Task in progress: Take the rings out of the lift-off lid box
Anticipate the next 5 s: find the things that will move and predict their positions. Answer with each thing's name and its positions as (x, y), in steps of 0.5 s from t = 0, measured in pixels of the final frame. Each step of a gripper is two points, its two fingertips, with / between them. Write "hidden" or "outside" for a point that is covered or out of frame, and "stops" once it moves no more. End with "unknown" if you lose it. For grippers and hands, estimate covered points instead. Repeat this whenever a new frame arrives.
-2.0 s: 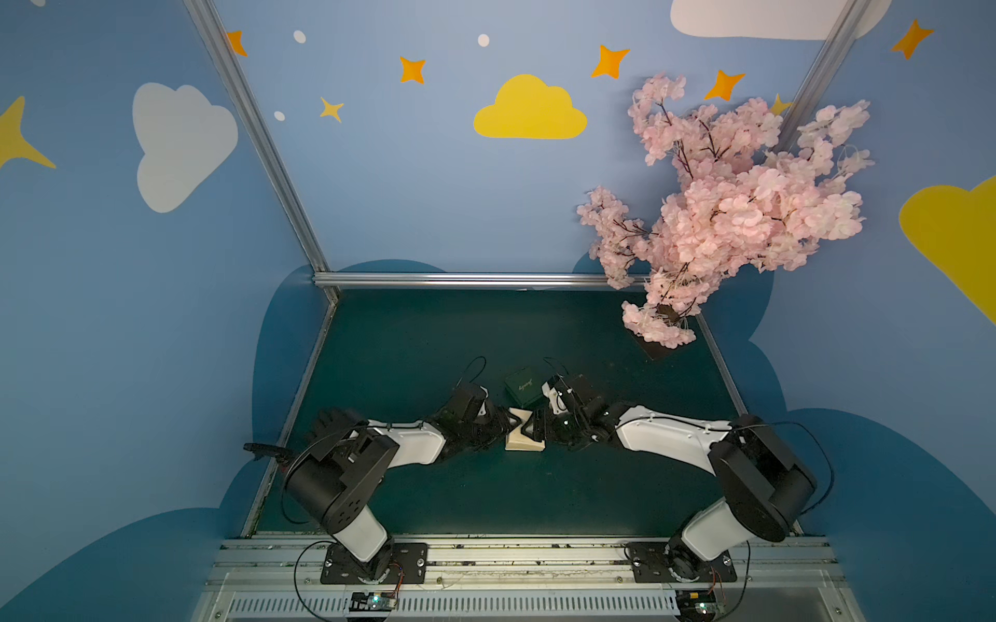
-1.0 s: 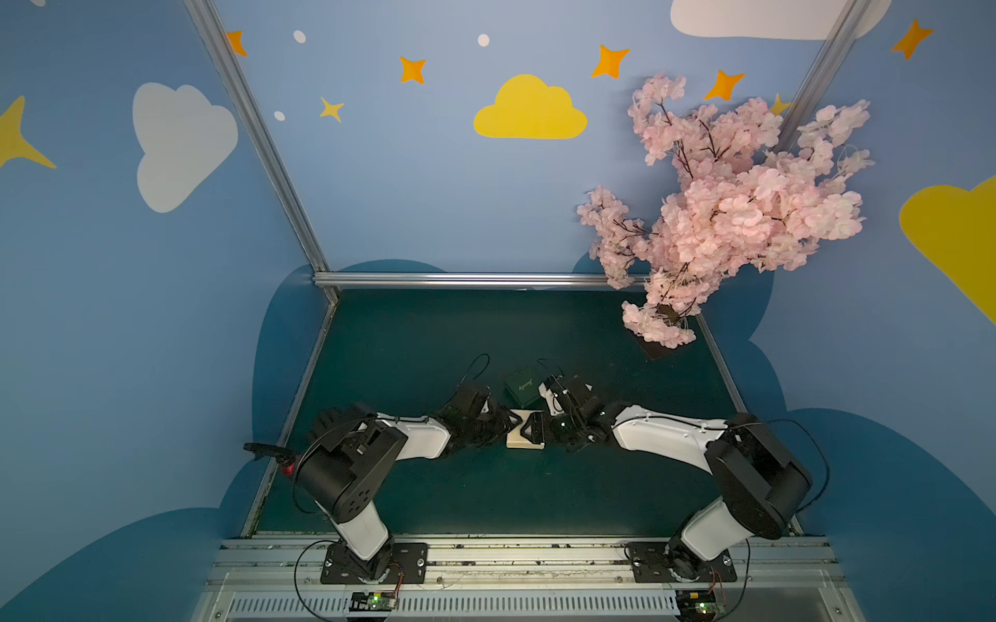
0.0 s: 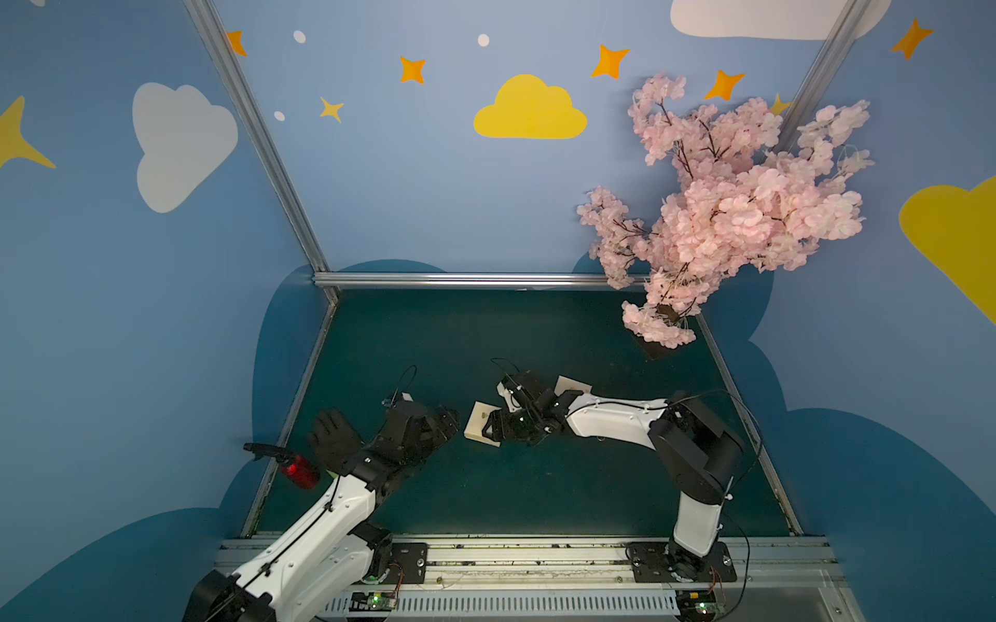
left gripper: (453, 414)/(454, 432) (444, 421)/(448, 437) (469, 410)/(468, 428) (494, 404)/(493, 424) (505, 403)/(505, 424) stops
right gripper: (482, 431)/(496, 440) (465, 418)/(478, 426) (539, 400)/(561, 404) (558, 396)/(586, 401) (555, 395)/(586, 402) (553, 389)/(588, 398) stops

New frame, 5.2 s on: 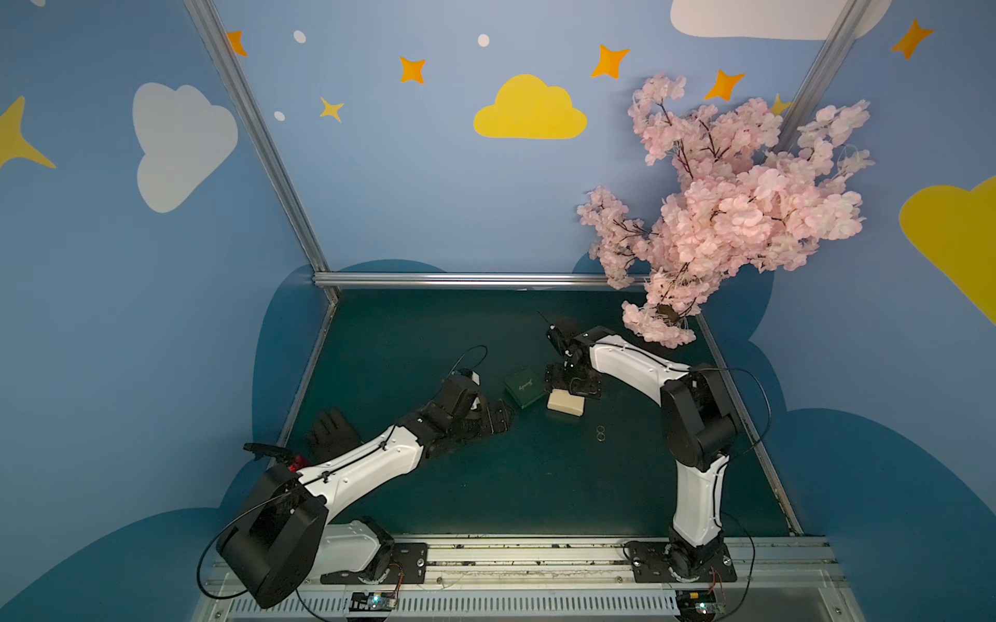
cream lift-off lid: (568, 393) (568, 393) (570, 400) (562, 418) (552, 436) stops
cream box base with black insert: (568, 397) (568, 397) (570, 403) (562, 421) (552, 439) (549, 440) (548, 439) (546, 439) (545, 439) stops
left gripper: (507, 407)/(507, 428) (507, 409)/(507, 429) (509, 412)/(509, 431) (513, 419)/(513, 437) (521, 430)/(521, 449) (526, 431)/(526, 449) (527, 431)/(527, 448) (526, 431)/(526, 448) (525, 432)/(525, 449) (521, 434)/(522, 451) (502, 440)/(505, 460)
right gripper: (548, 384)/(587, 395) (548, 384)/(587, 395) (551, 395)/(588, 403) (546, 412)/(575, 420) (539, 431)/(555, 437) stops

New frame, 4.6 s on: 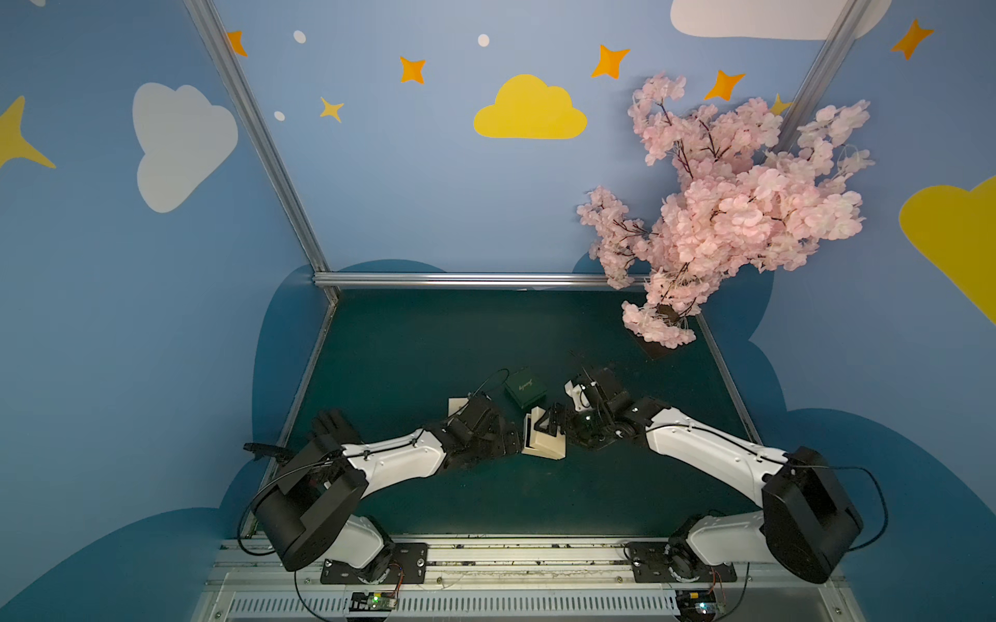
cream lift-off lid: (546, 434) (554, 437) (566, 419) stops
left gripper: (520, 434)/(521, 451) (498, 442)/(501, 462) (491, 435)/(494, 455) (493, 431)/(495, 452) (502, 424)/(504, 446) stops
right gripper: (534, 426)/(552, 434) (542, 431)/(559, 439) (550, 408)/(567, 415) (555, 414)/(570, 419) (557, 431)/(566, 437) (546, 441)/(554, 446) (541, 441)/(549, 445) stops

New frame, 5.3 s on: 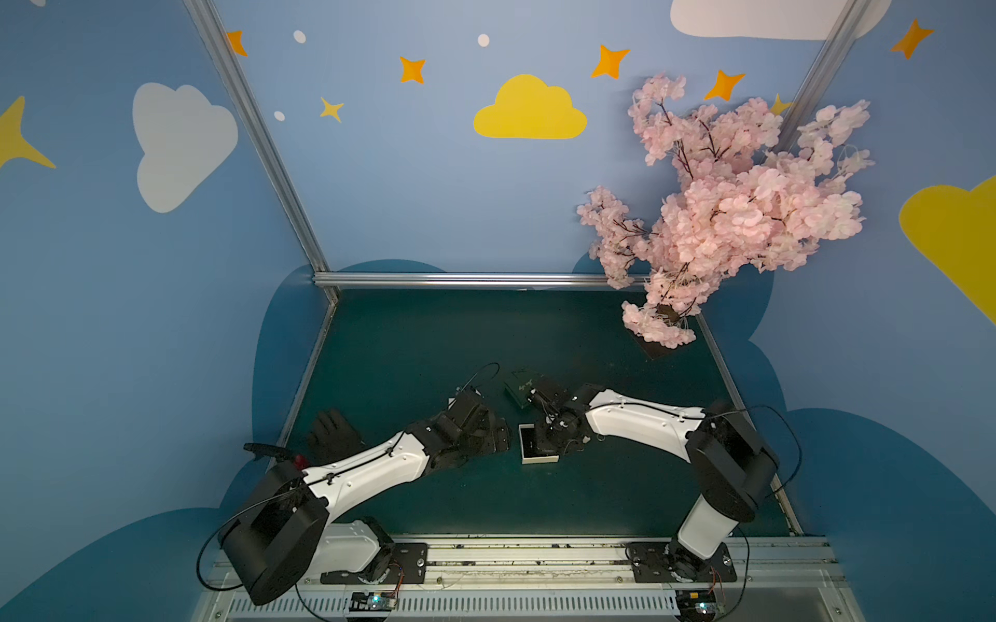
left gripper: (507, 428)/(507, 448) (507, 428)/(507, 448) (510, 426)/(510, 448) (526, 418)/(524, 439) (531, 418)/(527, 437) (529, 418)/(526, 437) (520, 417)/(519, 437) (506, 423)/(505, 443) (499, 426)/(497, 446) stops
right gripper: (540, 449)/(546, 451) (540, 445)/(546, 446) (556, 442)/(562, 445) (613, 426)/(618, 431) (612, 425)/(617, 431) (604, 426)/(610, 436) (569, 434)/(576, 442) (540, 442)/(548, 448) (528, 447)/(540, 451) stops

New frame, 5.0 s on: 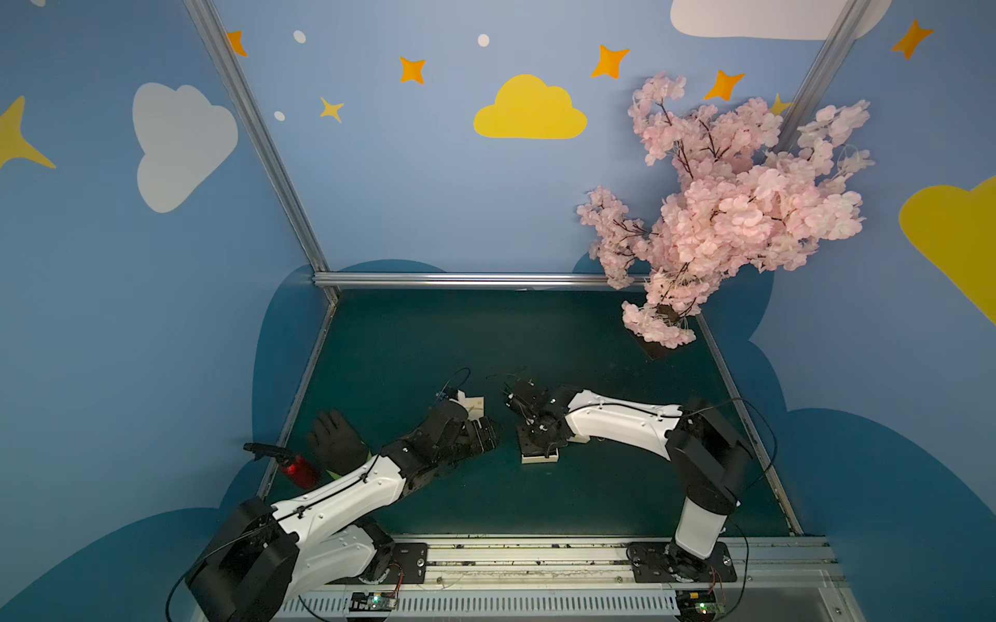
cream box base with black insert: (538, 443) (537, 443) (535, 442) (534, 442) (530, 438) (529, 437) (531, 436) (531, 433) (531, 430) stops
left gripper: (495, 426)/(496, 446) (501, 425)/(501, 444) (508, 424)/(507, 441) (515, 423)/(512, 439) stops
right gripper: (529, 449)/(542, 451) (529, 448)/(540, 450) (528, 447)/(539, 450) (528, 446)/(537, 449) (524, 444)/(533, 448) (520, 442)/(530, 447) (522, 440)/(531, 444) (523, 438)/(531, 443) (524, 435)/(532, 438) (524, 427)/(531, 430) (538, 420)/(544, 424)

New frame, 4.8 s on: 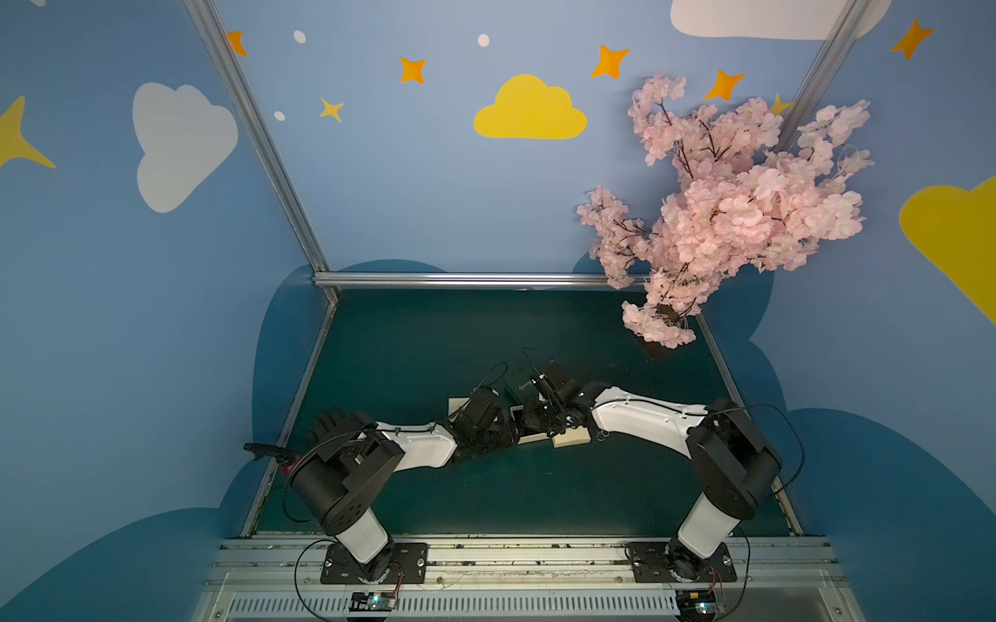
right gripper: (524, 425)/(531, 428) (559, 414)/(564, 418) (600, 412)/(604, 416) (614, 429)/(617, 433) (610, 429)/(617, 439) (590, 421)/(599, 433) (568, 420)/(584, 429) (556, 429)/(583, 433) (552, 434)/(587, 434) stops

